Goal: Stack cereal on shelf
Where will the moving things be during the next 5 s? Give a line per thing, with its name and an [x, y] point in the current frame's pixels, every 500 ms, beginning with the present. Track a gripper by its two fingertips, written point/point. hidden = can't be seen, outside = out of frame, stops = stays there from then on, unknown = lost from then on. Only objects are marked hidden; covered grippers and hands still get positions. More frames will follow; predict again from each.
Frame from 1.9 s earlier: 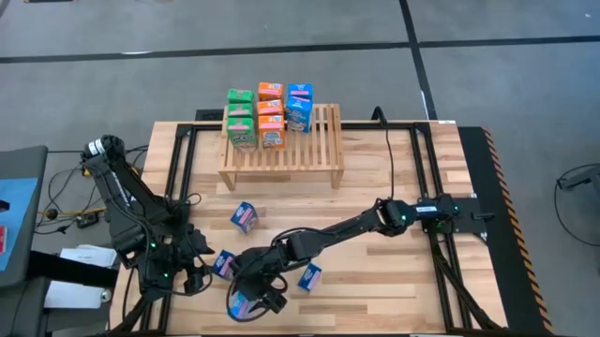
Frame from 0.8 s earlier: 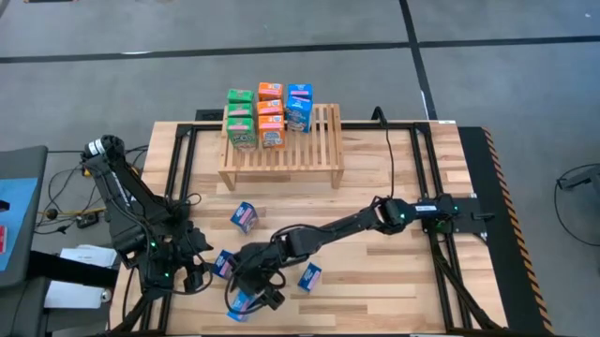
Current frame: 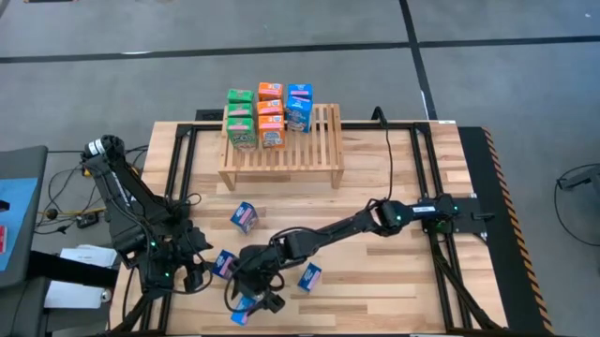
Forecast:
light blue cereal box: [245, 309] [242, 305] [243, 306] [243, 306] [242, 307] [242, 305] [248, 283] [269, 203] [288, 170] [308, 149] [323, 131]
robot's left gripper: [213, 249]/[217, 266] [213, 249]/[217, 265] [214, 249]/[217, 265] [214, 248]/[217, 264] [213, 247]/[217, 263] [213, 246]/[217, 262] [213, 245]/[218, 261] [216, 239]/[221, 255] [214, 224]/[217, 240] [210, 199]/[213, 215] [206, 184]/[209, 199]
robot's right gripper: [248, 315]/[233, 298] [249, 317]/[232, 300] [247, 317]/[230, 299] [246, 317]/[230, 300] [246, 315]/[232, 299] [247, 312]/[237, 301] [246, 297]/[240, 288] [265, 216]/[260, 206] [292, 143]/[293, 134] [308, 133]/[309, 124] [321, 136]/[321, 127]

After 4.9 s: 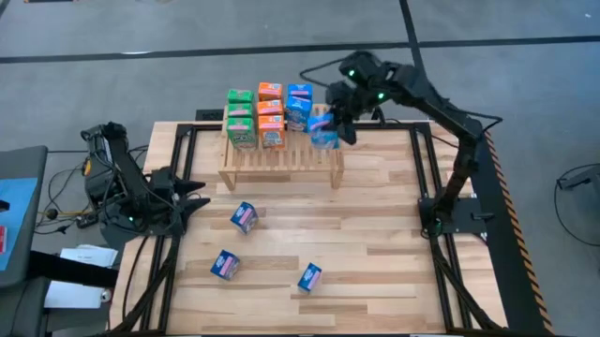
light blue cereal box: [323, 132] [320, 125] [303, 130] stops
robot's left gripper: [207, 186]/[210, 201] [202, 175]/[206, 189] stops
robot's right gripper: [322, 131]/[322, 122] [324, 120]/[326, 112] [301, 128]/[303, 120] [299, 129]/[301, 121] [300, 129]/[301, 120] [299, 128]/[301, 116] [302, 129]/[304, 116] [302, 129]/[305, 112] [314, 118]/[317, 100] [350, 115]/[354, 100] [331, 134]/[331, 133]

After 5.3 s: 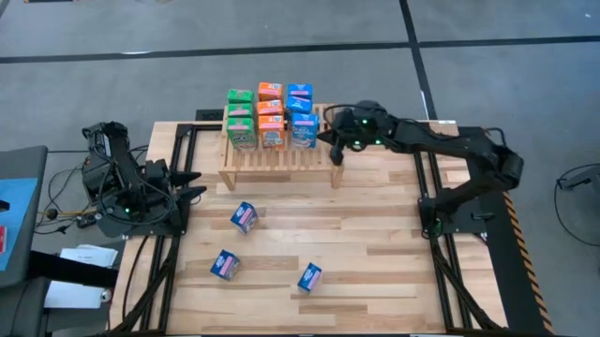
robot's left gripper: [202, 175]/[206, 189] [202, 174]/[206, 188] [202, 175]/[206, 189] [202, 175]/[206, 188] [207, 194]/[207, 208] [204, 192]/[201, 208] [200, 192]/[195, 209] stops
robot's right gripper: [317, 136]/[317, 135] [310, 133]/[311, 132] [346, 113]/[347, 112] [398, 132]/[397, 131] [384, 172]/[382, 170] [358, 199]/[357, 195] [325, 239]/[327, 222] [316, 270]/[316, 252] [316, 289]/[308, 263] [316, 291]/[305, 267] [314, 284]/[307, 269]

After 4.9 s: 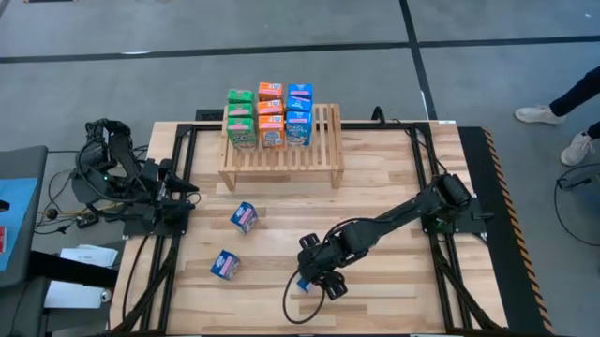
dark blue cereal box: [308, 279] [305, 271] [321, 204] [337, 137] [345, 98] [340, 102] [335, 106] stops
robot's left gripper: [199, 190]/[195, 207] [199, 190]/[195, 206] [199, 189]/[196, 206] [199, 178]/[198, 194] [195, 161]/[197, 175] [192, 155]/[196, 169] stops
robot's right gripper: [315, 285]/[307, 269] [310, 276]/[307, 266] [317, 237]/[315, 227] [353, 127]/[357, 118] [345, 94]/[347, 86] [334, 102]/[334, 95] [336, 107]/[336, 100] [333, 106]/[333, 97] [330, 104]/[330, 91] [328, 99]/[329, 85] [350, 83]/[351, 74]

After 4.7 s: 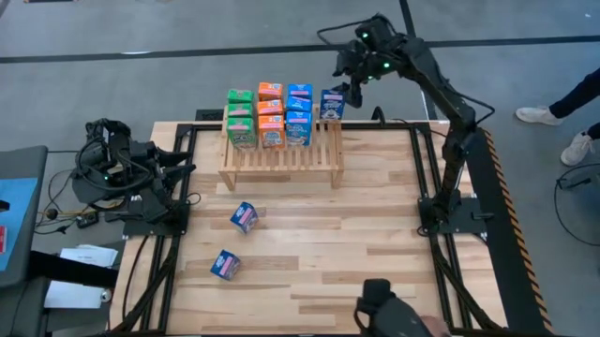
robot's left gripper: [191, 153]/[195, 166] [191, 153]/[195, 166] [188, 148]/[194, 161] [186, 143]/[191, 155] [188, 146]/[192, 159] [192, 155]/[194, 168] [194, 161]/[194, 175] [194, 163]/[195, 177] stops
robot's right gripper: [331, 92]/[333, 77] [357, 90]/[357, 89] [353, 103]/[353, 103] [335, 112]/[335, 111] [341, 106]/[341, 105] [298, 158]/[297, 149] [260, 213]/[253, 189] [240, 222]/[233, 200] [253, 222]/[248, 203] [253, 223]/[250, 204] [253, 235]/[249, 215]

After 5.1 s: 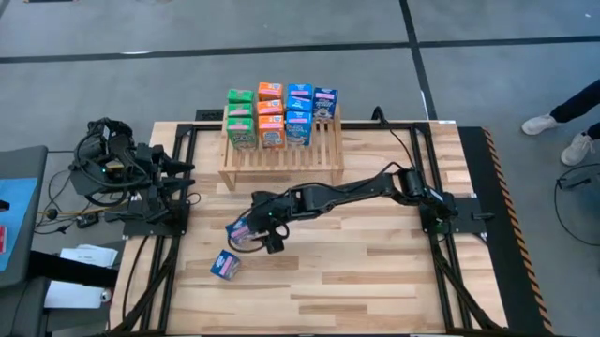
dark blue cereal box: [241, 230] [241, 231] [241, 231] [241, 231] [241, 231] [237, 231] [236, 232] [236, 232] [237, 233] [239, 232] [267, 187]
robot's right gripper: [252, 239]/[247, 219] [243, 226]/[242, 206] [255, 232]/[252, 213] [318, 224]/[318, 208] [275, 237]/[272, 219] [252, 242]/[245, 220] [245, 236]/[236, 215] [241, 237]/[230, 218] [242, 240]/[233, 226] [240, 236]/[237, 229] [260, 193]/[258, 184]

